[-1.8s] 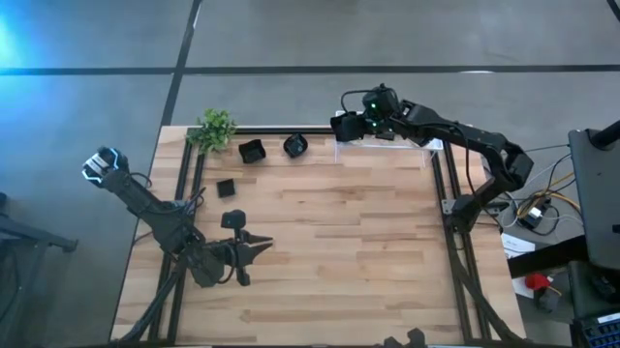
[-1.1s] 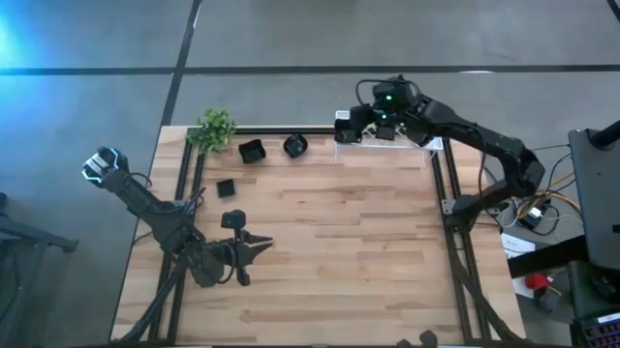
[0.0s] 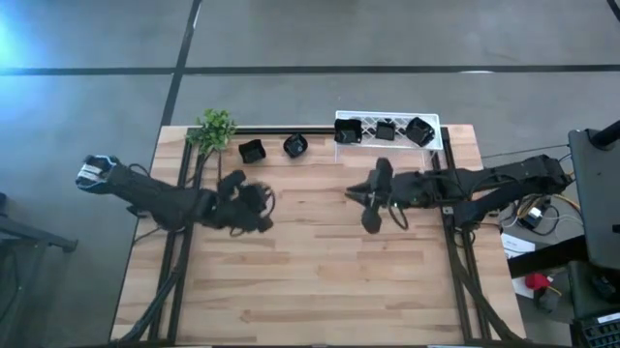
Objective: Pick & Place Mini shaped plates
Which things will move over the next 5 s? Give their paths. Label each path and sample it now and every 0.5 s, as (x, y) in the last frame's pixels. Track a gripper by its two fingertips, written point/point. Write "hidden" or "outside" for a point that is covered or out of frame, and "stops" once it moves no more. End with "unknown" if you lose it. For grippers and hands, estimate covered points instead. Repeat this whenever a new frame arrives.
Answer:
robot's left gripper: (270, 189)/(272, 192) (263, 167)/(265, 169) (257, 160)/(260, 162) (257, 160)/(260, 162) (257, 160)/(260, 162) (254, 157)/(257, 159) (259, 164)/(262, 166) (264, 162)/(267, 164) (260, 159)/(262, 161) stops
robot's right gripper: (346, 193)/(348, 189) (347, 219)/(347, 215) stops

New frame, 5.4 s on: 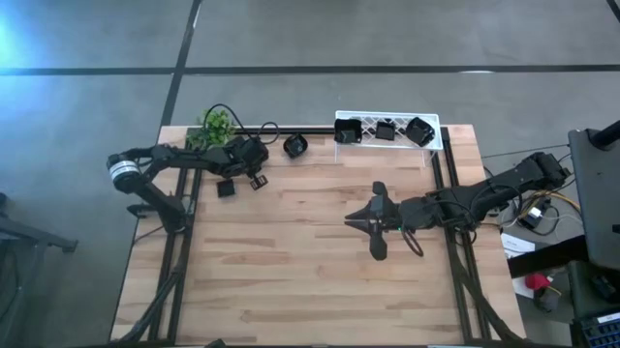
black square mini bowl: (252, 151) (252, 151) (252, 151) (252, 151) (252, 151) (252, 151) (253, 150) (258, 150) (272, 149) (293, 143) (315, 137)
robot's left gripper: (255, 160)/(256, 162) (256, 161)/(256, 161) (260, 157)/(260, 157) (260, 154)/(262, 157) (255, 154)/(259, 158) (254, 154)/(258, 158) (253, 156)/(257, 160) (256, 157)/(256, 157) (266, 164)/(266, 164) (296, 157)/(296, 157) (316, 152)/(316, 152)
robot's right gripper: (346, 222)/(346, 219) (346, 222)/(346, 218) (346, 222)/(346, 219) (346, 222)/(346, 218) (346, 222)/(346, 218) (345, 220)/(346, 217) (345, 220)/(346, 217) (345, 221)/(346, 217) (345, 221)/(346, 217) (350, 218)/(350, 214) (356, 213)/(356, 210)

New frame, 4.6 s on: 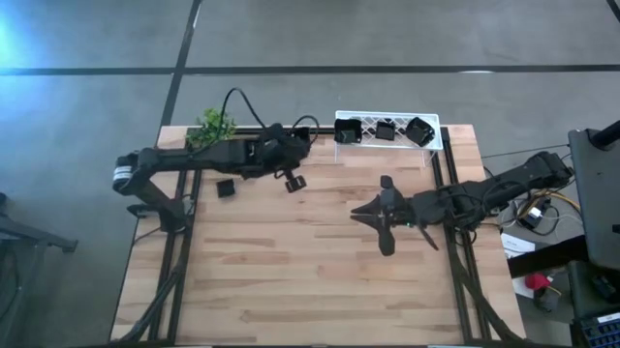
black square mini bowl: (297, 141) (319, 136) (337, 132) (343, 130) stops
robot's left gripper: (300, 153)/(300, 153) (318, 154)/(318, 154) (336, 142)/(336, 142) (346, 137)/(346, 137) (344, 136)/(344, 136) (345, 133)/(346, 137) (334, 126)/(335, 130) (301, 159)/(301, 159) (266, 185)/(266, 185) (235, 189)/(235, 189) (225, 192)/(225, 192)

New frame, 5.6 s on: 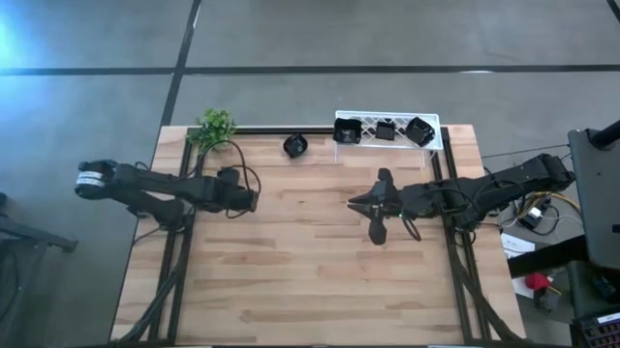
small flat black square plate: hidden hidden hidden hidden hidden hidden hidden hidden (292, 210) (306, 223) (307, 224)
robot's left gripper: (235, 186)/(240, 188) (233, 187)/(238, 188) (232, 186)/(237, 187) (231, 187)/(236, 187) (232, 187)/(236, 188) (232, 189)/(235, 189) (241, 188)/(241, 188) (259, 193)/(259, 193) (293, 214)/(293, 214) (306, 230)/(306, 230) (307, 232)/(307, 232)

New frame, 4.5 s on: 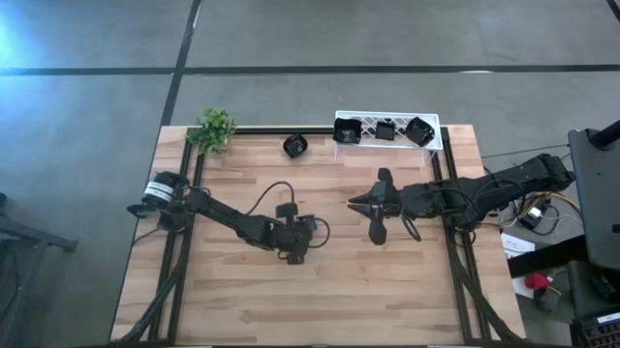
robot's left gripper: (306, 230)/(306, 230) (307, 232)/(307, 232) (307, 233)/(307, 233) (305, 231)/(306, 236) (315, 239)/(316, 244) (320, 246)/(321, 252) (308, 235)/(310, 241) stops
robot's right gripper: (348, 205)/(349, 202) (348, 205)/(349, 202) (348, 205)/(349, 202) (348, 205)/(349, 202) (349, 206)/(349, 203) (352, 220)/(353, 216) (350, 229)/(350, 226) (328, 236)/(328, 229) (314, 218)/(315, 212) (305, 217)/(306, 213) (307, 216)/(308, 211)

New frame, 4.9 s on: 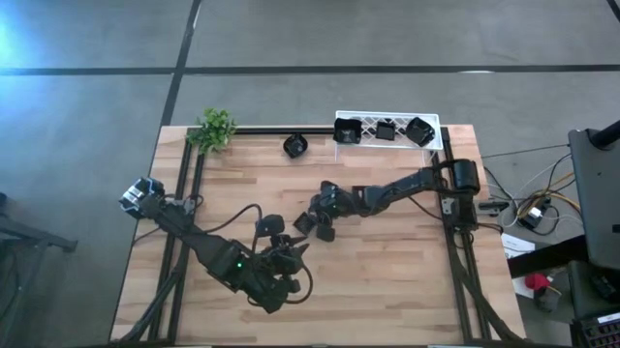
small flat black square plate: (304, 223) (304, 223) (306, 220) (305, 223) (304, 224) (304, 224) (305, 225) (309, 226) (319, 217) (346, 173) (383, 130)
robot's right gripper: (308, 217)/(308, 212) (308, 216)/(309, 213) (308, 218)/(310, 215) (308, 218)/(309, 214) (308, 219)/(309, 215) (308, 221)/(310, 217) (309, 223)/(310, 220) (310, 222)/(310, 222) (322, 211)/(322, 211) (351, 171)/(351, 171) (388, 133)/(388, 133)

